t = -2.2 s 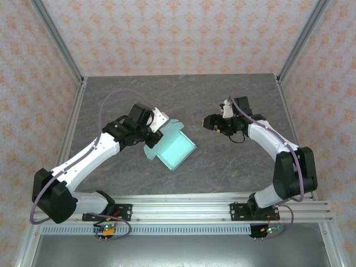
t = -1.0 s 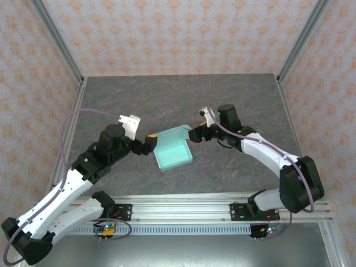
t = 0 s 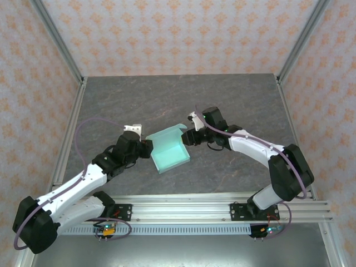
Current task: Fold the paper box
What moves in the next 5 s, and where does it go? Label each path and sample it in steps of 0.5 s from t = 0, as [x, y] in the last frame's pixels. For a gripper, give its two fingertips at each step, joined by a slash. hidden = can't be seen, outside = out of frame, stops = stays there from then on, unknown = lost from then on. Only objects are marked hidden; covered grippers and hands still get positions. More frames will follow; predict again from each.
mint green paper box: [169, 149] [171, 146] [176, 139] [182, 137] [182, 137] [185, 132] [187, 132] [189, 132] [189, 131] [186, 132] [185, 135]
robot's left gripper: [147, 142]/[151, 142] [151, 138]/[153, 138] [162, 124]/[166, 125] [164, 124]/[174, 125] [162, 126]/[168, 128] [166, 128]/[166, 128] [168, 128]/[168, 128] [170, 127]/[170, 127] [171, 126]/[171, 126] stops
robot's right gripper: [181, 139]/[186, 137] [184, 138]/[187, 137] [189, 138]/[192, 137] [196, 134]/[206, 133] [199, 134]/[205, 134] [199, 134]/[203, 133] [202, 127]/[212, 125] [202, 122]/[206, 121] [203, 122]/[204, 121] [202, 126]/[203, 126] [203, 129]/[203, 129]

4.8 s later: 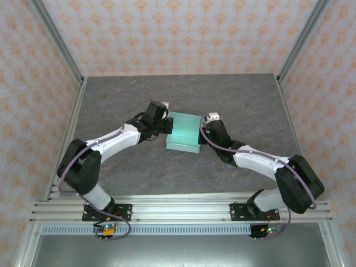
mint green paper box: [184, 132] [187, 139] [189, 142] [188, 142] [187, 147] [185, 148] [185, 148] [184, 149] [183, 150] [182, 149] [183, 145]
robot's left gripper: [171, 124]/[171, 124] [172, 133]/[172, 133] [172, 136]/[172, 136] [171, 136]/[171, 136] [164, 137]/[172, 139] [152, 135]/[169, 136] [143, 119]/[164, 118] [154, 141]/[171, 143] [155, 143]/[170, 145] [161, 145]/[169, 144] [166, 139]/[170, 138]
robot's right gripper: [202, 129]/[203, 128] [202, 135]/[204, 135] [203, 139]/[213, 139] [200, 126]/[212, 142] [200, 135]/[208, 152] [204, 143]/[213, 158] [205, 144]/[215, 159] [208, 139]/[221, 152] [198, 147]/[211, 157] [196, 142]/[207, 153] [194, 142]/[202, 152]

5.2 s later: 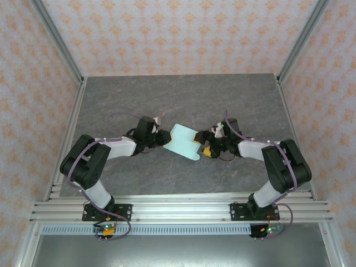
mint green paper box: [183, 142] [183, 139] [182, 134] [182, 133] [183, 129] [182, 135] [183, 139] [184, 138] [185, 136] [184, 140] [183, 144]
robot's left gripper: [166, 139]/[170, 138] [166, 137]/[169, 136] [165, 135]/[167, 134] [164, 136]/[167, 134] [147, 128]/[159, 130] [164, 140]/[171, 155] [169, 139]/[171, 151] [170, 138]/[172, 146] [171, 135]/[173, 143] [170, 139]/[171, 146] [171, 143]/[173, 149]
robot's right gripper: [193, 141]/[201, 150] [193, 136]/[200, 146] [194, 135]/[201, 145] [192, 133]/[195, 138] [193, 130]/[195, 136] [191, 134]/[194, 141] [192, 138]/[194, 145] [191, 136]/[195, 147] [201, 124]/[208, 136] [210, 137]/[218, 134] [199, 137]/[204, 132]

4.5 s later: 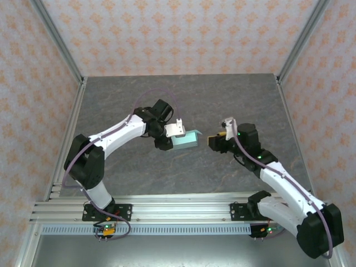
robot's left gripper: [169, 139]/[171, 146] [171, 143]/[173, 149] [172, 141]/[174, 148] [172, 142]/[174, 148] [174, 141]/[177, 148] [171, 136]/[177, 144] [147, 124]/[162, 129] [162, 141]/[171, 144] [165, 137]/[170, 139] [170, 137]/[170, 137] [170, 136]/[170, 136]
robot's right gripper: [210, 137]/[218, 135] [199, 137]/[204, 132] [200, 135]/[201, 135] [199, 135]/[199, 134] [201, 136]/[202, 136] [201, 137]/[201, 137] [202, 138]/[202, 138] stops

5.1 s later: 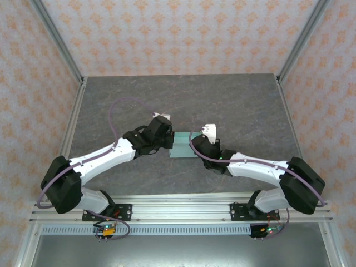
robot's left gripper: [170, 136]/[170, 136] [170, 137]/[170, 137] [172, 135]/[172, 135] [171, 138]/[171, 138] [172, 139]/[172, 139] [170, 139]/[170, 139] [172, 139]/[172, 139] [172, 139]/[173, 140] [163, 138]/[179, 141] [164, 133]/[175, 131] [163, 133]/[174, 131]
robot's right gripper: [204, 137]/[205, 137] [204, 138]/[204, 138] [205, 137]/[205, 137] [205, 137]/[205, 137] [203, 140]/[211, 140] [201, 145]/[214, 136] [201, 146]/[207, 133] [196, 150]/[199, 140] [197, 147]/[199, 140] [196, 147]/[198, 140] [200, 139]/[204, 131]

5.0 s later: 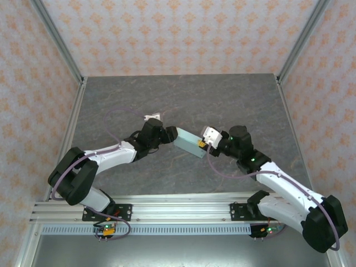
mint green paper box: [189, 142] [189, 143] [188, 142] [188, 142] [187, 143] [184, 148] [185, 155] stops
robot's left gripper: [163, 133]/[174, 131] [164, 133]/[175, 130] [164, 132]/[175, 130] [164, 132]/[175, 130] [161, 134]/[174, 131] [129, 113]/[151, 110] [116, 126]/[139, 126] [108, 132]/[131, 134] [108, 137]/[130, 139] [106, 133]/[126, 132] [108, 127]/[127, 125]
robot's right gripper: [199, 140]/[204, 132] [199, 150]/[202, 143] [196, 153]/[200, 144] [188, 142]/[196, 126] [191, 148]/[195, 140] [191, 160]/[191, 140] [190, 153]/[196, 130] [229, 112]/[254, 111] [244, 119]/[265, 125] [240, 114]/[260, 118] [241, 126]/[260, 130]

